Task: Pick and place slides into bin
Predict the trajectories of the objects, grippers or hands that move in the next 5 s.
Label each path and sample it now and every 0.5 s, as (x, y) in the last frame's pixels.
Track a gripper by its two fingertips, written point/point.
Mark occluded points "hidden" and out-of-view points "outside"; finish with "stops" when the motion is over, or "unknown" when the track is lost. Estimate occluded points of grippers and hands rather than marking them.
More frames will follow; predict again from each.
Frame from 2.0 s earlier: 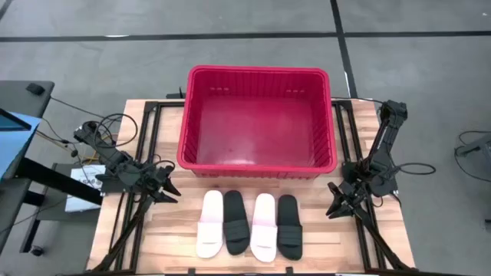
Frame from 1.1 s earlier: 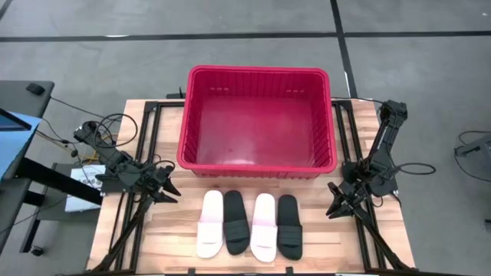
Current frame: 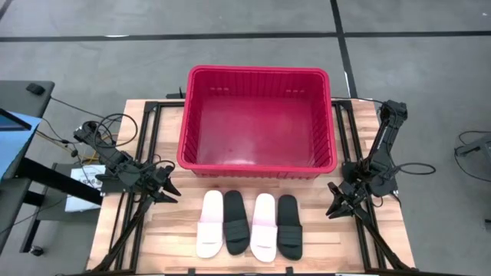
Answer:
robot's left gripper: (180, 196)/(177, 202) (180, 196)/(177, 202) (182, 192)/(180, 199) (182, 199)/(179, 204) (155, 238)/(149, 241) (170, 210)/(165, 218) (186, 213)/(183, 221) (204, 231)/(202, 239) (205, 226)/(204, 234) (213, 198)/(212, 206) (206, 207)/(205, 215)

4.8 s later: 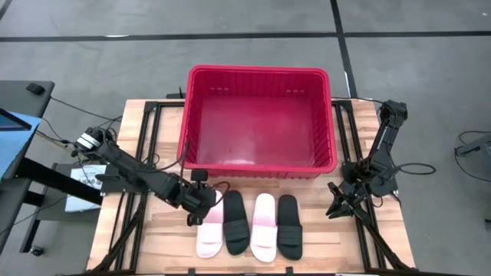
robot's left gripper: (211, 196)/(210, 203) (202, 219)/(200, 227) (206, 235)/(204, 242) (210, 239)/(208, 247) (210, 230)/(209, 238) (208, 242)/(207, 249) (210, 246)/(209, 252) (206, 239)/(206, 245) (206, 234)/(207, 240) (204, 232)/(204, 238) (204, 232)/(204, 236)

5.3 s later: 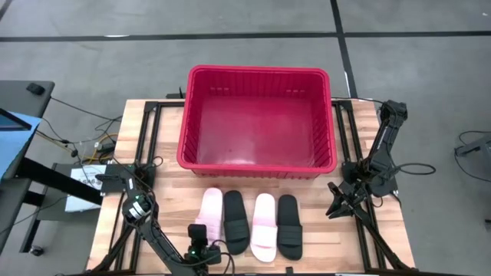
pink slide sandal: (209, 221) (209, 221) (209, 225) (210, 234) (211, 243) (209, 255) (208, 259) (214, 243) (219, 223) (225, 193) (226, 166)
robot's left gripper: (204, 235)/(204, 235) (203, 236)/(203, 236) (205, 242)/(205, 242) (203, 250)/(203, 250) (207, 259)/(207, 259) (204, 263)/(204, 263) (202, 257)/(202, 257) (204, 245)/(204, 245) (207, 220)/(207, 220) (209, 191)/(209, 191) (217, 166)/(217, 166)

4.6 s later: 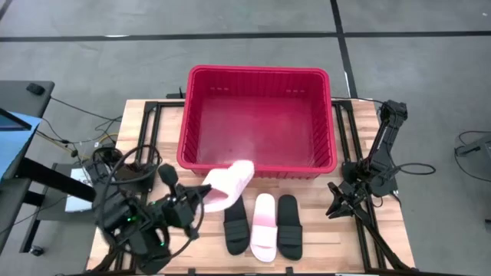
pink slide sandal: (226, 186) (226, 161) (214, 138) (209, 124) (223, 113) (235, 109) (240, 111) (241, 112) (241, 113) (242, 115) (243, 117)
robot's left gripper: (212, 184)/(212, 184) (217, 162)/(217, 162) (196, 131)/(196, 131) (199, 125)/(199, 125) (218, 111)/(218, 111) (232, 104)/(232, 104) (239, 105)/(239, 105) (243, 109)/(243, 109) (241, 105)/(241, 105) (245, 110)/(245, 110) (244, 113)/(244, 113)

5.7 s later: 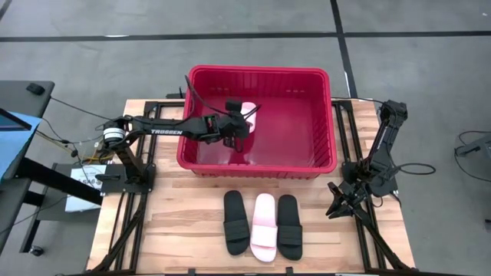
pink slide sandal: (245, 120) (245, 122) (245, 124) (246, 127) (246, 129) (245, 134) stops
robot's left gripper: (242, 117)/(242, 117) (243, 124)/(243, 124) (245, 127)/(245, 127) (246, 131)/(246, 131) (245, 131)/(245, 132) (245, 129)/(245, 134) (244, 122)/(243, 126) (243, 92)/(243, 97) (226, 76)/(227, 81) (212, 110)/(213, 115) (201, 133)/(201, 138)

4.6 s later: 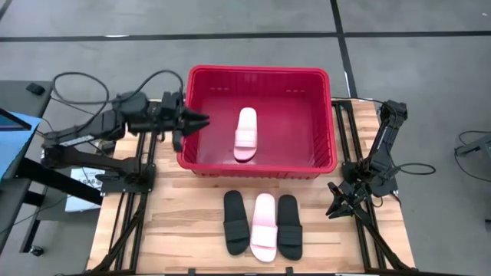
robot's left gripper: (209, 117)/(209, 122) (201, 136)/(201, 142) (199, 135)/(198, 140) (198, 127)/(198, 133) (199, 129)/(199, 135) (198, 148)/(196, 153) (198, 154)/(195, 160) (198, 156)/(195, 162) (196, 161)/(193, 167) stops
robot's right gripper: (328, 218)/(326, 216) (329, 218)/(327, 216) (328, 218)/(326, 215) (336, 214)/(333, 213) (346, 208)/(343, 206) (307, 221)/(307, 218) (281, 231)/(281, 228) (269, 228)/(271, 222) (267, 210)/(273, 204) (268, 206)/(275, 199) (268, 206)/(275, 199)

